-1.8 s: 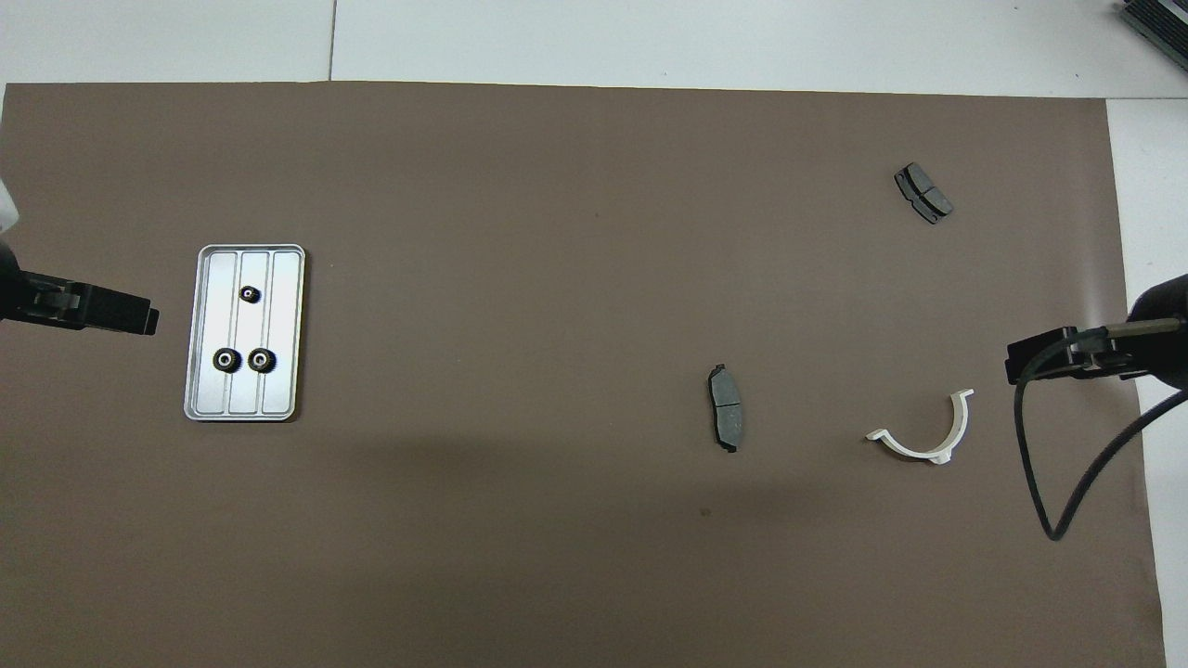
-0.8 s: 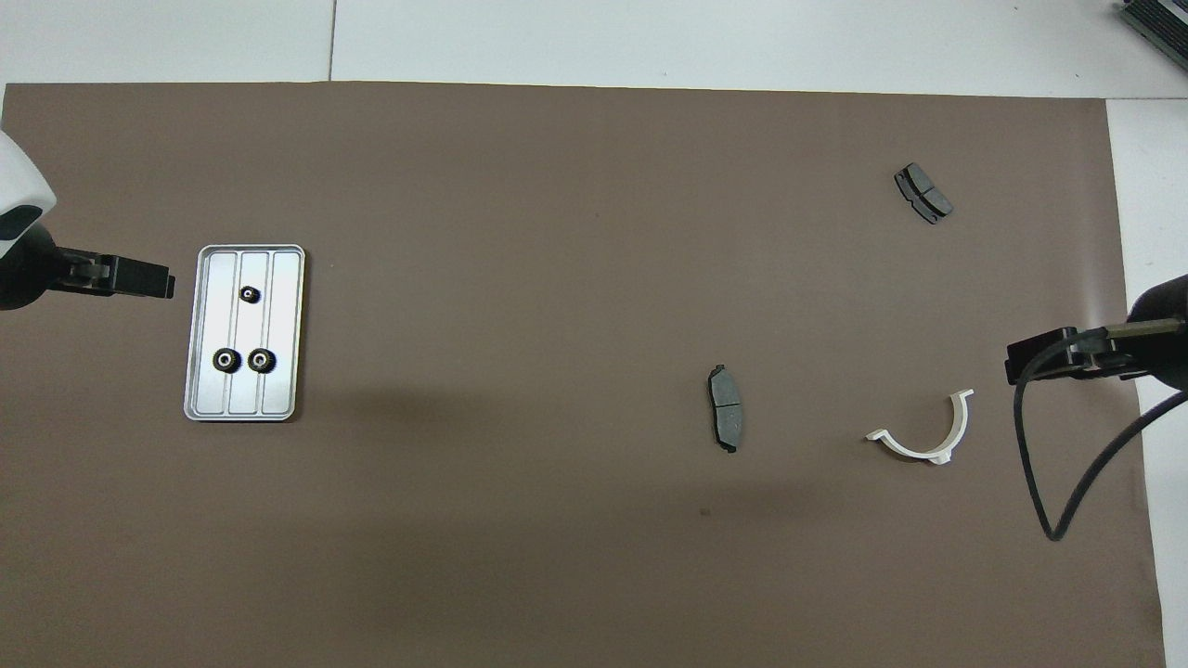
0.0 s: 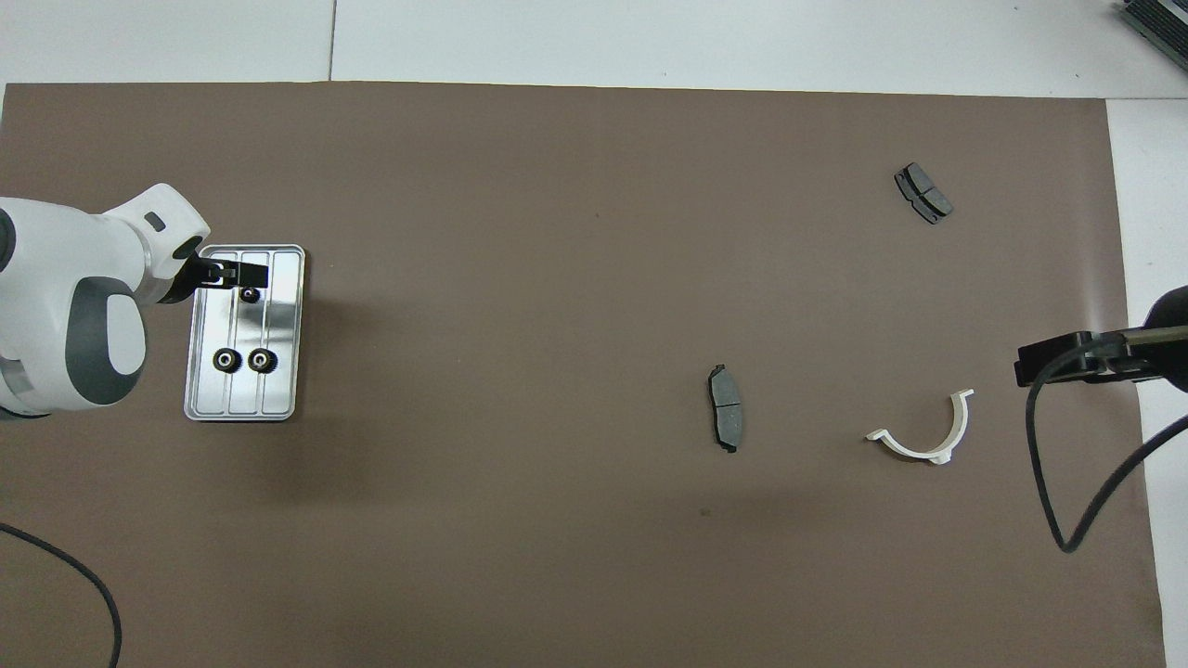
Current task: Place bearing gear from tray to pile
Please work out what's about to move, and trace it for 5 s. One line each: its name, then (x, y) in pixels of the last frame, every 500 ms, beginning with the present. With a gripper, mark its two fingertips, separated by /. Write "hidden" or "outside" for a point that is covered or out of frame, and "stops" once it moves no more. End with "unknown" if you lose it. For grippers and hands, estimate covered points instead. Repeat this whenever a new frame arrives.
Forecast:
small black bearing gear: (249, 293) (249, 293) (249, 293) (249, 293) (254, 285) (269, 260) hidden hidden (575, 323) (575, 323) hidden
robot's left gripper: (258, 275)/(191, 273) (269, 282)/(212, 281) (261, 290)/(234, 290) (258, 291)/(238, 290) (254, 289)/(238, 289) (349, 259)/(330, 260) (550, 304)/(533, 307) (587, 316)/(567, 318) (569, 286)/(503, 303) (338, 236)/(270, 274) (253, 286)/(196, 329)
robot's right gripper: (1133, 368)/(1026, 373) (1133, 369)/(1026, 373) (1136, 368)/(1029, 372) (1151, 369)/(1043, 371) (1124, 326)/(1020, 329) (1013, 310)/(917, 313) (884, 278)/(798, 276) (866, 263)/(785, 260) (811, 251)/(734, 246) (703, 258)/(631, 252) (634, 266)/(572, 262)

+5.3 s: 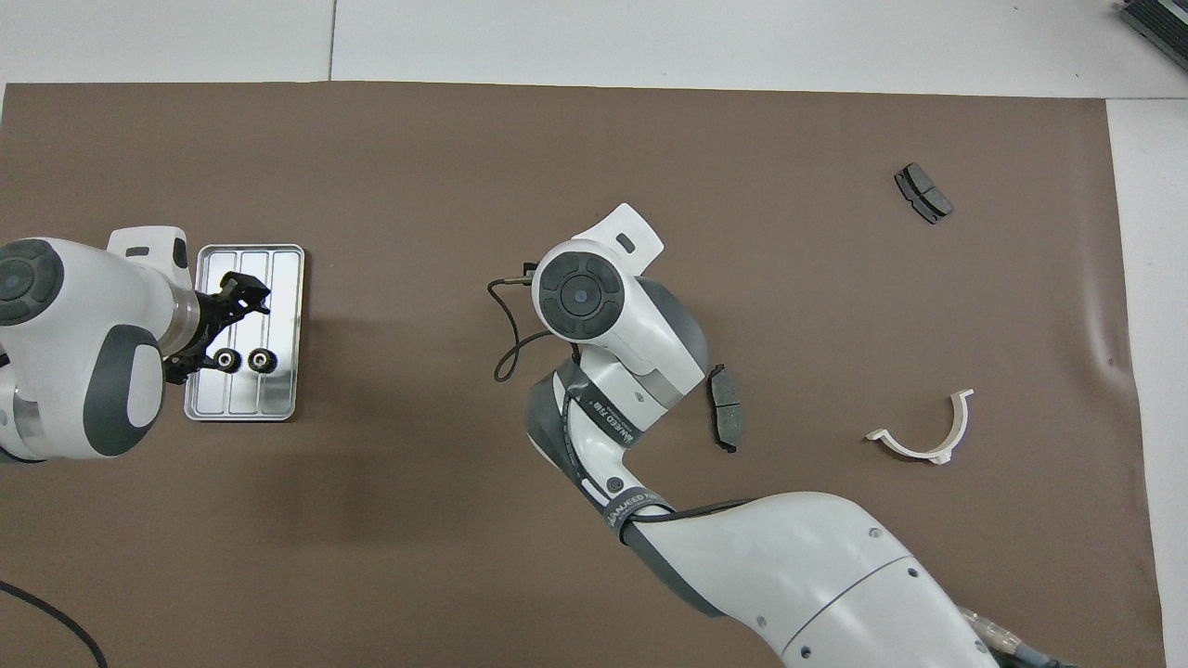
black bearing gear: (262, 360) (262, 360) (262, 358) (255, 336) (242, 284) (288, 258) (403, 245) hidden hidden hidden (590, 293)
robot's left gripper: (259, 306)/(210, 357) (283, 334)/(247, 375) (272, 345)/(255, 365) (264, 330)/(247, 349) (244, 271)/(223, 290) (273, 240)/(246, 252) (424, 243)/(396, 246) (587, 281)/(562, 279) (602, 290)/(579, 290) (609, 284)/(552, 297) (403, 232)/(333, 262)
robot's right gripper: (611, 271)/(559, 269) (600, 295)/(553, 294) (600, 302)/(563, 301) (588, 309)/(558, 308) (586, 314)/(560, 313) (589, 308)/(573, 307) (693, 241)/(677, 240) (834, 219)/(817, 219) (927, 233)/(909, 233) (943, 265)/(925, 265) (948, 283)/(905, 283)

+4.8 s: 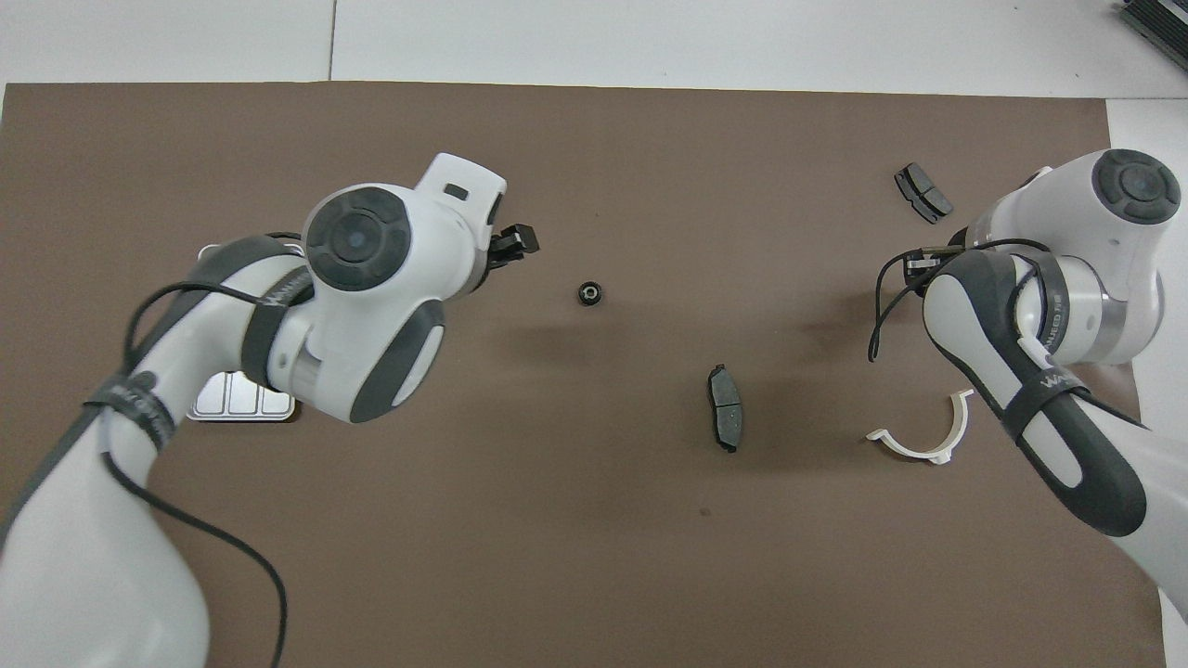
black bearing gear: hidden (226, 360) (226, 360) (229, 360) (233, 360) (234, 357) (225, 313) (309, 266) (499, 278) hidden hidden
robot's left gripper: (514, 248)/(447, 275) (277, 257)/(204, 272) (249, 326)/(181, 333) (254, 350)/(205, 357) (248, 349)/(211, 354) (241, 349)/(217, 353) (228, 305)/(202, 308) (302, 250)/(275, 255) (513, 260)/(488, 264) (626, 282)/(603, 286) (620, 283)/(594, 287)
robot's right gripper: (936, 281)/(915, 281) (936, 270)/(884, 270) (765, 231)/(713, 231) (655, 251)/(599, 252) (614, 274)/(559, 276) (616, 290)/(569, 294) (607, 289)/(584, 291) (635, 277)/(611, 279) (754, 225)/(730, 228) (869, 208)/(845, 213) (905, 212)/(880, 217)

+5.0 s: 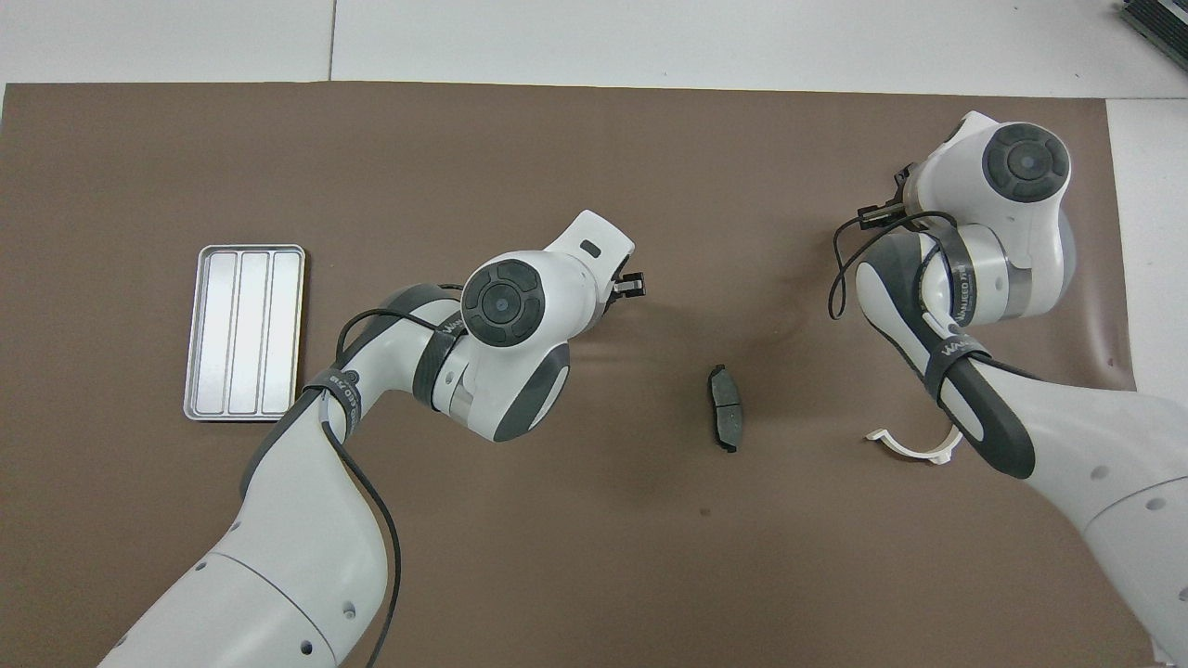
robot's left gripper: (620, 283)/(594, 287) (631, 281)/(573, 291) (505, 235)/(434, 247) (337, 237)/(261, 237) (172, 264)/(95, 249) (105, 264)/(16, 241) (180, 298)/(83, 281) (151, 308)/(51, 294) (129, 325)/(23, 309) stops
robot's right gripper: (905, 212)/(880, 217) (938, 213)/(905, 219) (927, 211)/(874, 222) (764, 201)/(712, 210) (653, 252)/(601, 259) (631, 274)/(581, 281) (620, 285)/(578, 290) (626, 287)/(589, 291) (624, 286)/(595, 289) (642, 274)/(619, 275) (736, 225)/(713, 226)

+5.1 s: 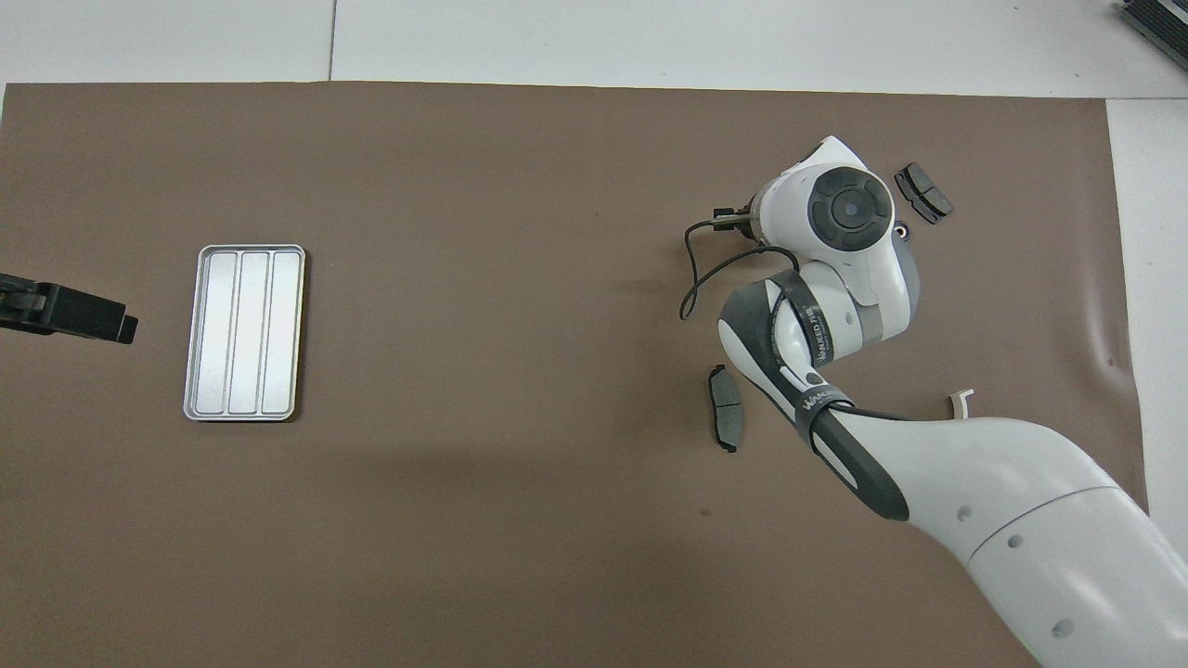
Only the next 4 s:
robot's right gripper: (766, 216)/(742, 217) (847, 206)/(824, 208) (866, 207)/(832, 210) (904, 211)/(850, 215) (998, 214)/(928, 211) (1093, 244)/(999, 233) (1050, 244)/(957, 240) (1049, 244)/(957, 239) (1048, 266)/(957, 261)

